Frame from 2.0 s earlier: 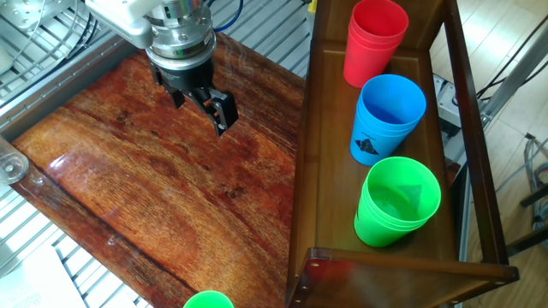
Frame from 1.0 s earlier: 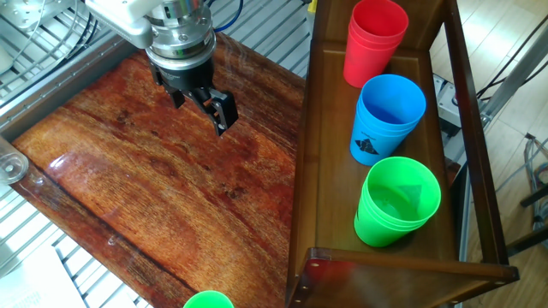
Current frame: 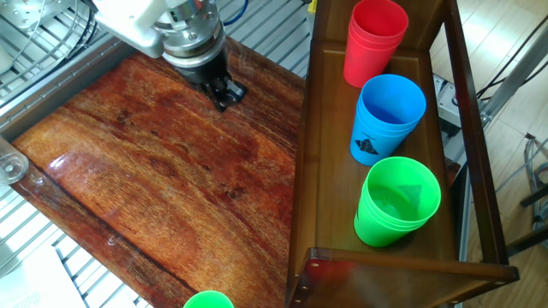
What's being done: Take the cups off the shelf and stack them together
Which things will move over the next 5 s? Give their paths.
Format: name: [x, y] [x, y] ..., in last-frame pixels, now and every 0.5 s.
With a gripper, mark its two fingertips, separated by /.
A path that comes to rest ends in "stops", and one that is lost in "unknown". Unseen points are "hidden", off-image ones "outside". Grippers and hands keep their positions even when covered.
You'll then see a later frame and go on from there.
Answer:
gripper: [224, 105]/[220, 102] [223, 100]/[222, 100] [229, 79]/[228, 79] [254, 74]/[253, 74] [268, 75]/[267, 75] [270, 77]/[269, 76] [265, 76]/[264, 76] [259, 82]/[258, 82] [264, 66]/[263, 66] [271, 55]/[270, 54] [264, 64]/[263, 64]

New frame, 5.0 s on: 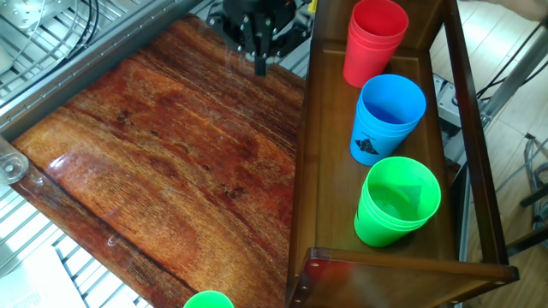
gripper: [265, 62]/[264, 62] [252, 70]/[252, 69] [251, 71]/[250, 71] [258, 67]/[257, 67] [258, 71]/[257, 71] [263, 76]/[262, 75] [262, 89]/[261, 89] [251, 83]/[250, 83] [264, 53]/[263, 53] [311, 18]/[310, 18] [349, 6]/[328, 3]

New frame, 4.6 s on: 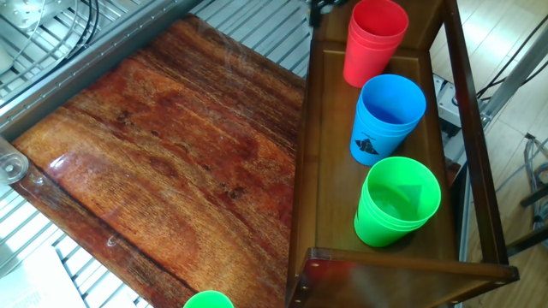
gripper: [316, 16]/[315, 15] [351, 6]/[329, 3] [364, 9]/[336, 8] [362, 12]/[334, 13] [362, 14]/[335, 15] [360, 14]/[333, 16] [360, 12]/[334, 14] [366, 11]/[341, 13] [364, 18]/[339, 20] [366, 16]/[341, 19] [371, 8]/[346, 11]

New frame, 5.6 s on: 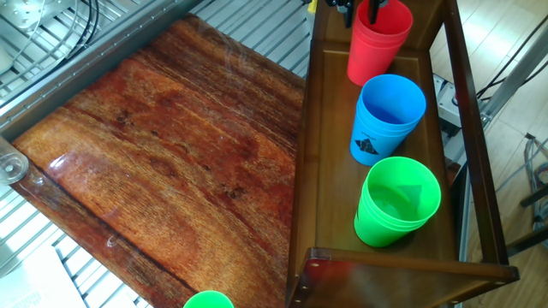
red plastic cup: [378, 39] [378, 40] [375, 43] [371, 46] [371, 47] [351, 43] [330, 38] [282, 56] [241, 79] [236, 99] [241, 108]
gripper: [373, 13]/[348, 16] [370, 17]/[347, 20] [364, 26]/[342, 28] [357, 34]/[341, 36] [350, 32]/[349, 32] [355, 16]/[354, 16] [313, 20]/[312, 20] [256, 37]/[255, 37] [223, 66]/[222, 66] [216, 88]/[215, 88] [227, 102]/[226, 102]

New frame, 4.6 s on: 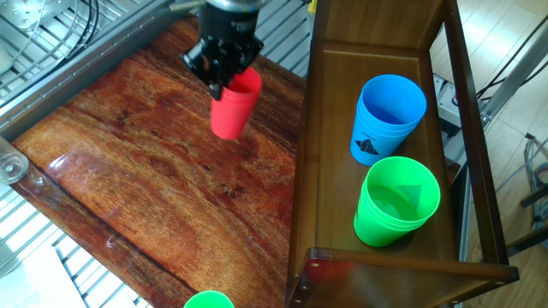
red plastic cup: [235, 103] [242, 109] [239, 109] [234, 107] [230, 105] [225, 113] [219, 119] [212, 122] [205, 125] stops
gripper: [219, 91]/[218, 92] [227, 102]/[226, 102] [231, 95]/[230, 96] [232, 81]/[232, 81] [212, 103]/[212, 103] [208, 112]/[207, 112] [208, 113]/[202, 116] [208, 109]/[194, 115] [207, 104]/[193, 110] [207, 95]/[194, 101] [229, 77]/[229, 77]

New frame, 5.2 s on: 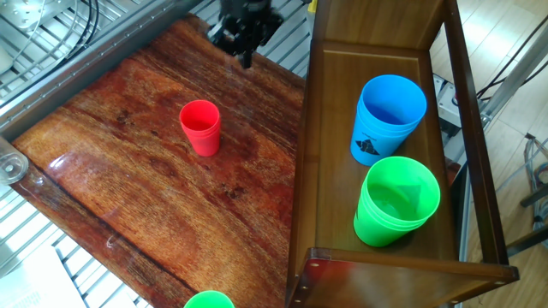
gripper: [246, 62]/[245, 62] [241, 57]/[241, 57] [237, 65]/[237, 65] [238, 72]/[237, 72] [252, 54]/[252, 54] [294, 41]/[293, 41] [358, 46]/[332, 46] [391, 45]/[365, 44] [370, 43]/[368, 43] [357, 57]/[356, 56] [365, 44]/[363, 44]

